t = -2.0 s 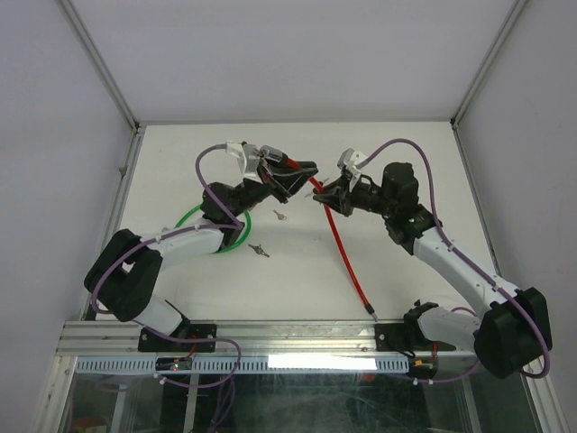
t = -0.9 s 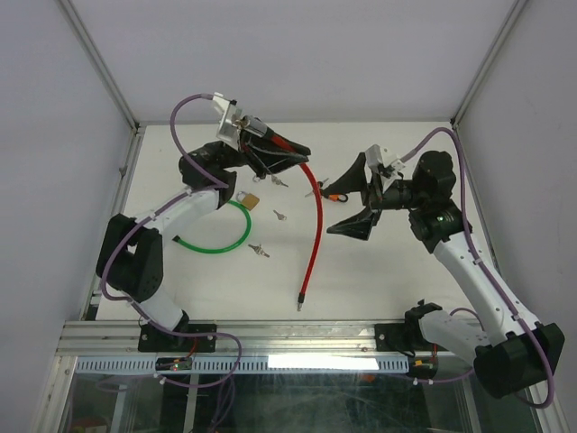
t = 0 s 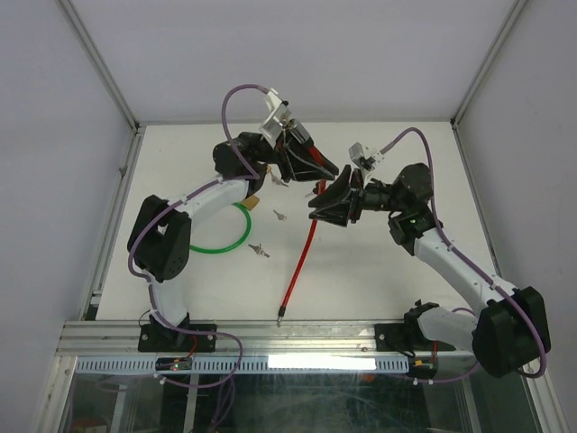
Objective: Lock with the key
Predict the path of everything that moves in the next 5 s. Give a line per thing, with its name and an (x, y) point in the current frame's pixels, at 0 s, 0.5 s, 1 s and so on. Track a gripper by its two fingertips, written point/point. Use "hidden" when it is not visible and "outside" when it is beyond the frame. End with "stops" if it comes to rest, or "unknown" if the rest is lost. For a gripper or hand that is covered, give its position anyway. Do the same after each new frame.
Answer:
red cable lock: (312, 222) (313, 223) (312, 226) (311, 227) (313, 223) (314, 222) (313, 231) (315, 232) (329, 205) (347, 165) (376, 168)
robot's left gripper: (338, 173)/(336, 176) (327, 175)/(326, 179) (335, 171)/(334, 175) (337, 170)/(336, 173) (338, 159)/(339, 161) (332, 172)/(332, 175) (335, 188)/(334, 191) (336, 190)/(335, 193) (343, 155)/(341, 173) (310, 127)/(326, 154) (291, 115)/(312, 143)
robot's right gripper: (308, 212)/(308, 203) (342, 207)/(348, 169) (308, 164)/(309, 128) (299, 146)/(301, 138) (308, 143)/(329, 119) (354, 146)/(358, 119) (318, 168)/(315, 143) (309, 160)/(308, 157) (322, 140)/(324, 135) (347, 79)/(353, 73) (416, 40)/(426, 34)

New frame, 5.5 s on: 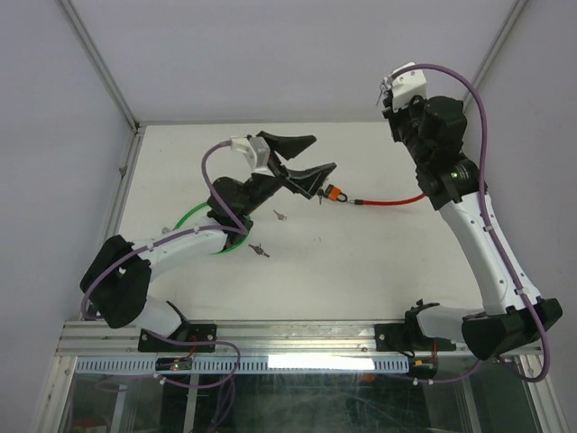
red cable lock: (404, 171) (393, 169) (376, 164) (367, 165) (363, 168) (355, 174) (345, 180) (338, 190) (334, 202) (333, 207) (333, 206)
robot's left gripper: (315, 137)/(335, 162) (363, 158)/(384, 176) (372, 157)/(388, 171) (382, 160)/(391, 169) (383, 173)/(384, 175) (364, 176)/(365, 178) (349, 189)/(349, 192) (339, 212)/(339, 215) (334, 224)/(334, 226) stops
robot's right gripper: (392, 107)/(399, 104) (378, 132)/(385, 131) (372, 136)/(379, 135) (368, 138)/(374, 137) (369, 151)/(378, 148) (371, 177)/(389, 158) (379, 181)/(398, 166) (367, 184)/(382, 192) (353, 185)/(370, 192) (349, 186)/(362, 190) (351, 187)/(357, 189)

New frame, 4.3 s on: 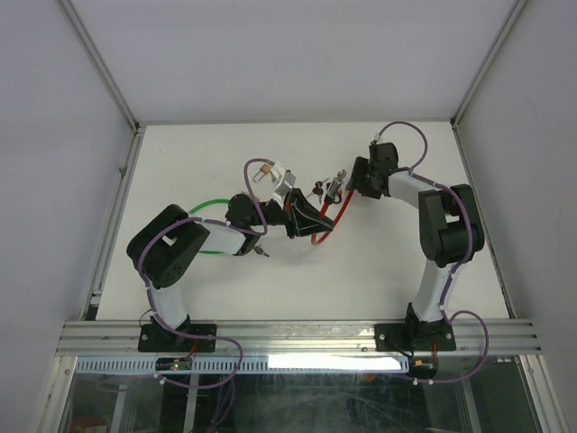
red cable lock: (333, 207) (333, 207) (333, 206) (335, 207) (337, 211) (340, 214) (338, 209) (334, 198) (330, 186) stops
robot's left gripper: (333, 225)/(333, 227) (335, 224)/(335, 226) (337, 221)/(336, 223) (340, 223)/(340, 225) (342, 224)/(342, 226) (345, 228)/(345, 230) (338, 228)/(338, 230) (321, 214)/(321, 215) (330, 194)/(331, 196) (333, 175)/(334, 177) (337, 185)/(337, 187)
robot's right gripper: (349, 188)/(364, 193) (350, 187)/(358, 189) (345, 188)/(355, 189) (348, 192)/(355, 193) (345, 200)/(351, 201) (347, 204)/(347, 204) (355, 193)/(356, 193) (346, 187)/(346, 187) (341, 211)/(353, 216) (332, 208)/(337, 228) (326, 194)/(329, 213)

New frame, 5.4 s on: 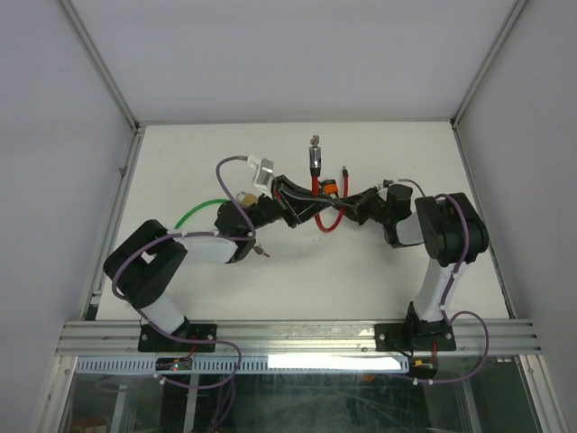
red cable lock: (325, 191) (323, 205) (322, 216) (321, 212) (320, 201) (318, 196) (313, 199) (307, 203) (307, 203) (314, 199) (318, 197)
robot's left gripper: (332, 199)/(332, 201) (321, 215)/(321, 217) (321, 230)/(322, 232) (321, 235)/(322, 237) (307, 221)/(307, 223) (302, 202)/(303, 205) (300, 202)/(301, 204) (295, 202)/(296, 204) (303, 209)/(304, 211) (318, 212)/(318, 214) (327, 203)/(327, 206)
robot's right gripper: (334, 201)/(334, 202) (340, 199)/(341, 203) (339, 200)/(340, 205) (333, 205)/(333, 206) (337, 186)/(338, 186) (350, 179)/(352, 176) (334, 207)/(335, 204) (324, 216)/(326, 214) (332, 208)/(334, 206) (333, 198)/(334, 196) (330, 196)/(331, 193)

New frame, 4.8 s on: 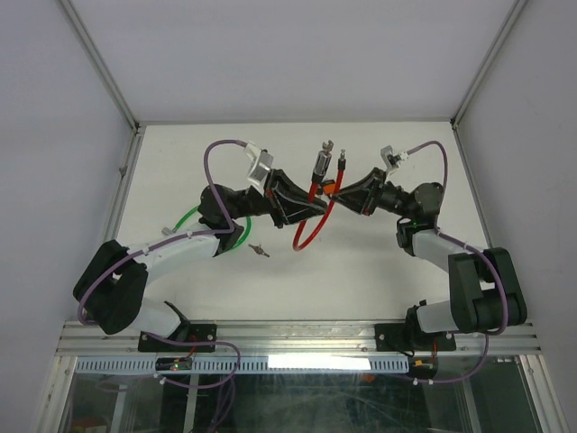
robot's left gripper: (326, 205)/(326, 207) (327, 203)/(327, 205) (324, 199)/(323, 202) (330, 194)/(329, 197) (337, 188)/(336, 190) (342, 173)/(341, 175) (333, 184)/(333, 185) (328, 186)/(328, 188) (339, 199)/(338, 200) (340, 202)/(339, 204) (306, 210)/(306, 213)
robot's right gripper: (331, 195)/(332, 192) (325, 200)/(326, 197) (315, 210)/(317, 206) (310, 210)/(313, 210) (305, 220)/(309, 220) (305, 226)/(307, 227) (298, 229)/(306, 233) (295, 229)/(302, 239) (302, 219)/(307, 230) (305, 225)/(305, 226) (317, 206)/(318, 206)

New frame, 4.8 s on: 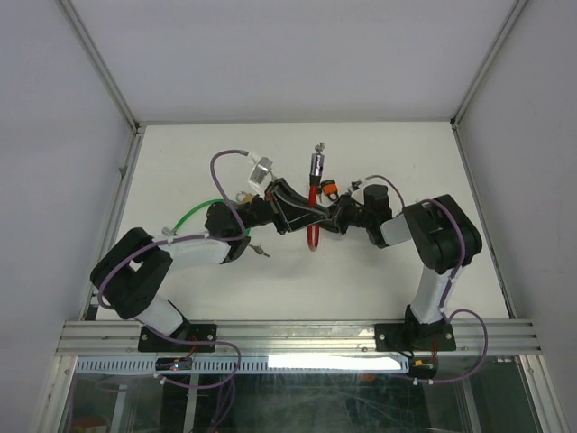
robot's left gripper: (328, 212)/(327, 214) (301, 205)/(301, 207) (294, 202)/(294, 205) (293, 197)/(295, 199) (291, 195)/(293, 197) (290, 196)/(292, 197) (290, 198)/(292, 199) (287, 197)/(289, 199) stops
robot's right gripper: (310, 218)/(310, 219) (332, 183)/(333, 182) (351, 182)/(353, 180) (344, 193)/(345, 191) (342, 197)/(343, 195) (342, 198)/(343, 196) (341, 199)/(342, 197) (340, 201)/(341, 199) (341, 200)/(342, 199) (337, 209)/(338, 208) (341, 202)/(342, 200)

